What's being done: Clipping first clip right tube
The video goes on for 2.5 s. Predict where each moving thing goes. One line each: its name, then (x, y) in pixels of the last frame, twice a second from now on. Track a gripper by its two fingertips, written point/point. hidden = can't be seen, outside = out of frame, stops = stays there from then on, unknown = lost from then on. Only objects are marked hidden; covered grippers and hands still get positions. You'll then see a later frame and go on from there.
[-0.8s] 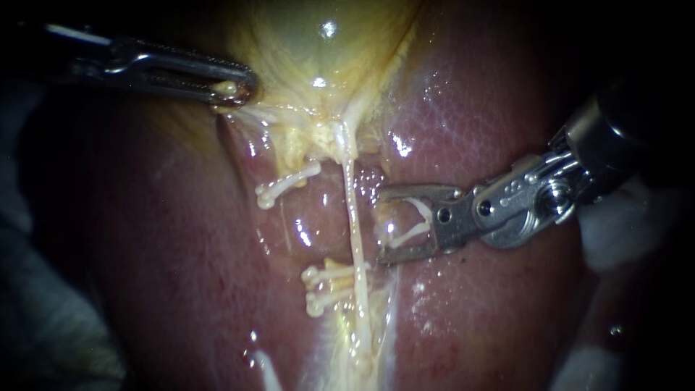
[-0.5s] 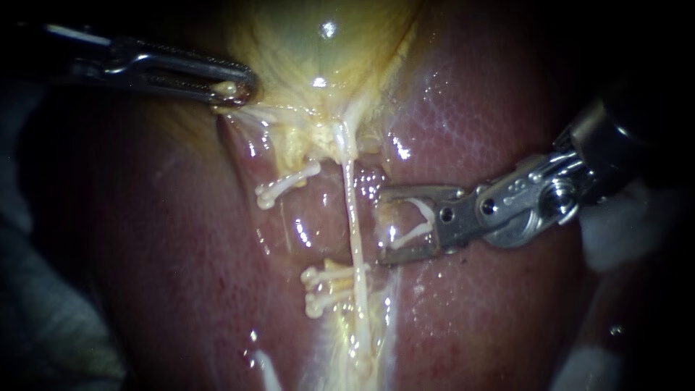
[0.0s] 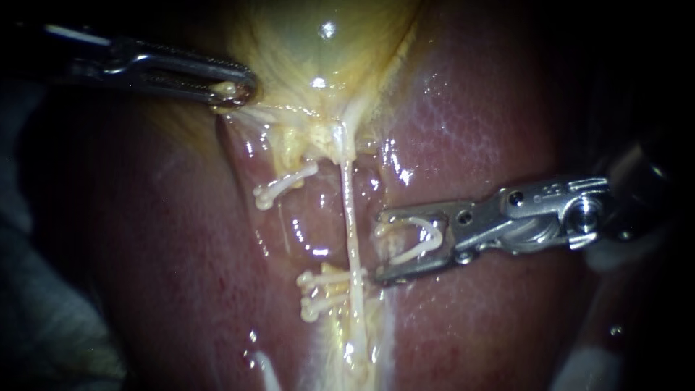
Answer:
white surgical clip: (409, 241) (396, 248) (382, 255) (367, 267) (351, 282) (342, 295)
right gripper: (381, 216)/(372, 278) (366, 228)/(359, 280) (350, 241)/(346, 282) (334, 254)/(332, 293) (316, 268)/(318, 310) (302, 281)/(311, 325)

